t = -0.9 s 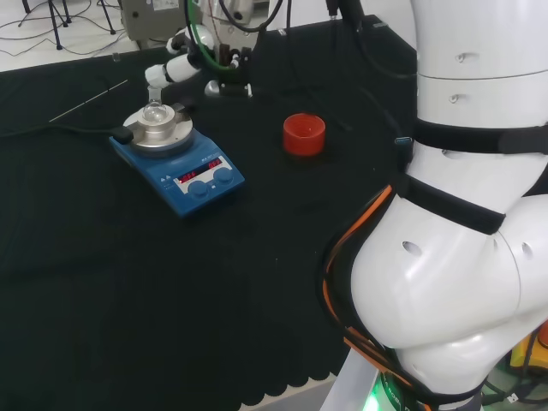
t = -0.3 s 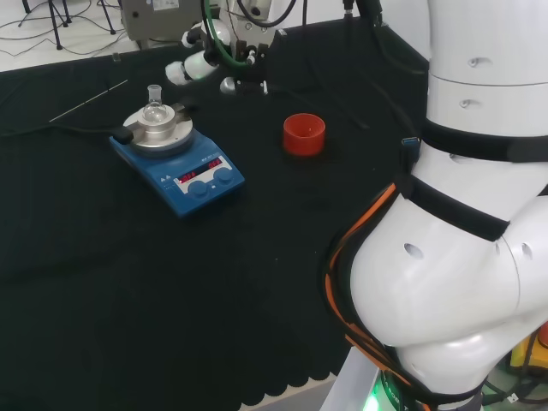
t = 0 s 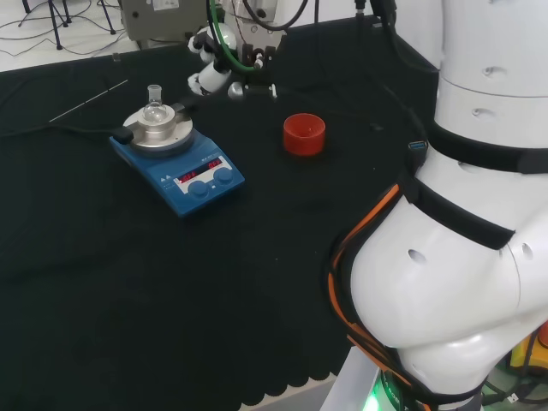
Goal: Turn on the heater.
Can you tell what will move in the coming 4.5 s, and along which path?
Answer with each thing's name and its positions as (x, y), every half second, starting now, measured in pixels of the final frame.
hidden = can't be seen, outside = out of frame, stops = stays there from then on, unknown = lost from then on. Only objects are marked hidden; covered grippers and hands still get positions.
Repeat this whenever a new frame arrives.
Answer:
robot's hand: (188, 66) (224, 101) (223, 111) (237, 129) (232, 150) (236, 162) (230, 171) (226, 175) stops

